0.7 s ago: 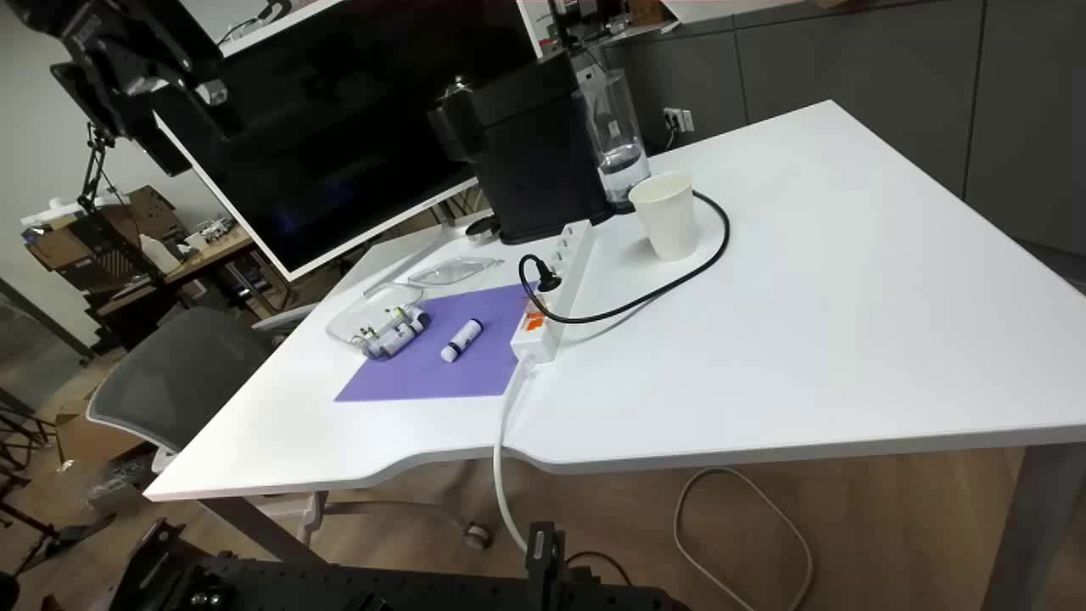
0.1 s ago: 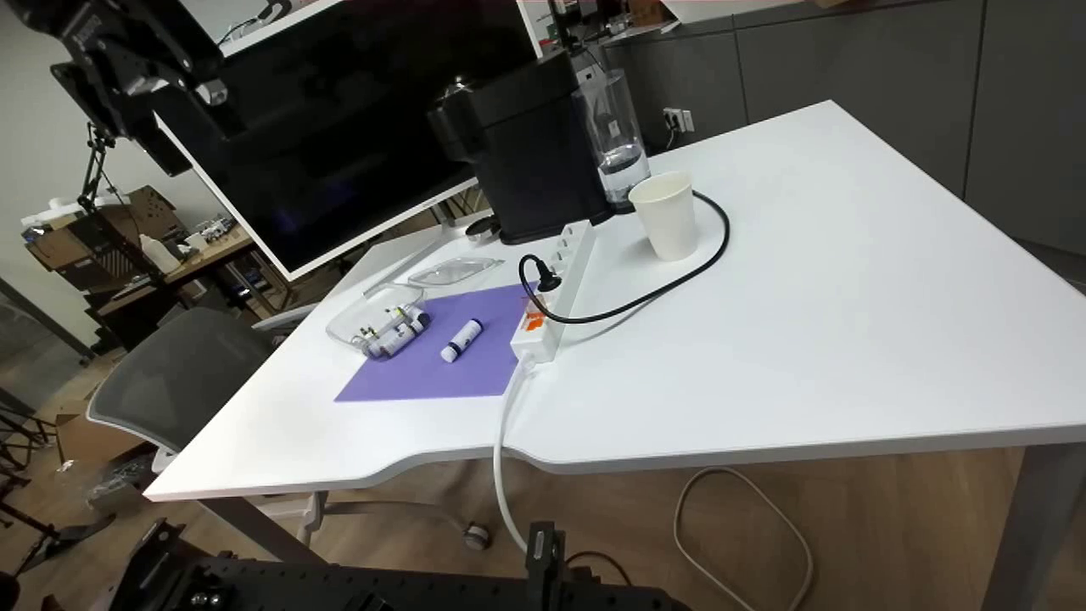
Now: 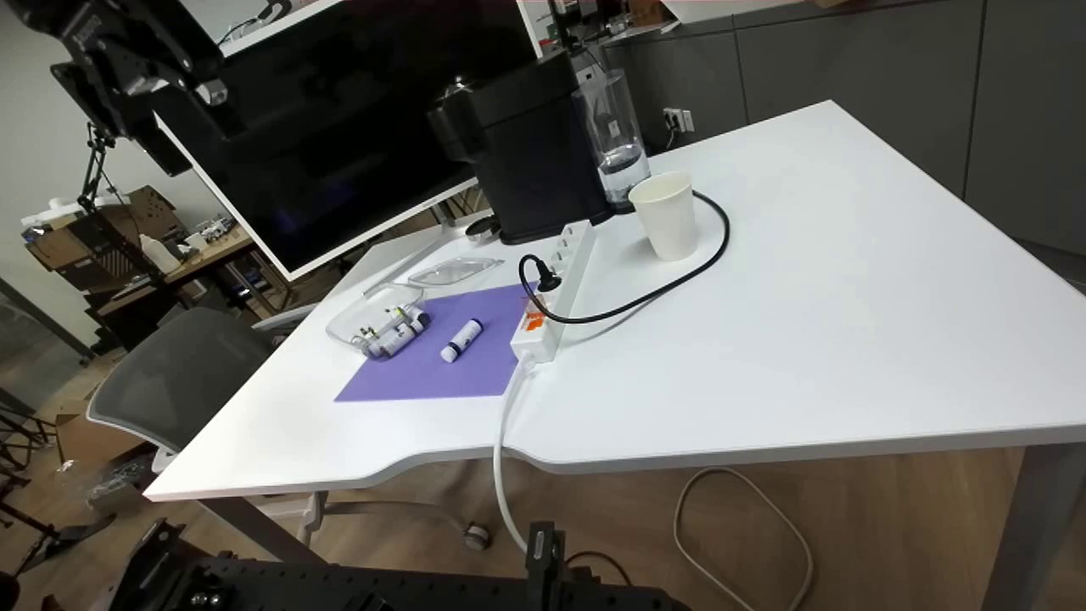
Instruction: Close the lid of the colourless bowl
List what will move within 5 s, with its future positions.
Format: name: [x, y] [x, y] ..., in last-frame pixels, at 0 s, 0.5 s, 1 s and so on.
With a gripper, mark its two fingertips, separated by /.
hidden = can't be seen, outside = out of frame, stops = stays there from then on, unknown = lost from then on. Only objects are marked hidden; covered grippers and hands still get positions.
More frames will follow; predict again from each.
gripper: [237, 134]/[185, 168] [266, 114]/[214, 146] [375, 108]/[320, 103] [408, 163]/[365, 135] [419, 184]/[380, 156] [448, 221]/[412, 192] [470, 270]/[438, 242] [470, 280]/[438, 255] stops

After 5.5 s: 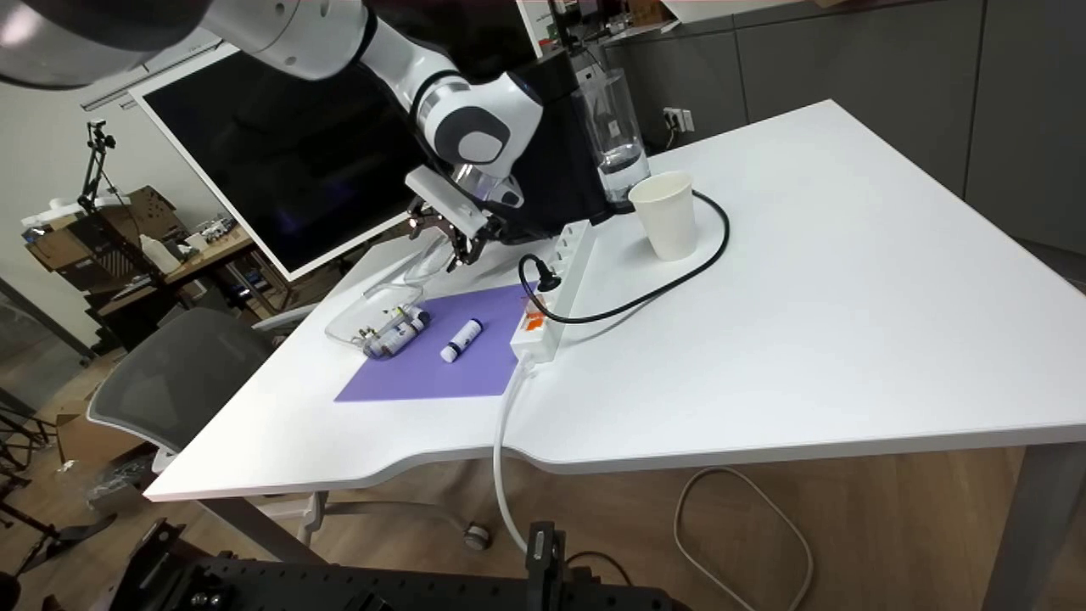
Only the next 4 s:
clear plastic hinged lid: [433, 260] [422, 254] [411, 248] [399, 246] [383, 247] [375, 266] [370, 301] stops
gripper: [451, 271]/[417, 242] [435, 264]/[396, 235] [424, 253]/[380, 230] [411, 251]/[362, 235] [399, 245]/[346, 240] [381, 252]/[324, 251] [364, 270]/[304, 270] [374, 267]/[317, 270] [355, 252]/[301, 256]

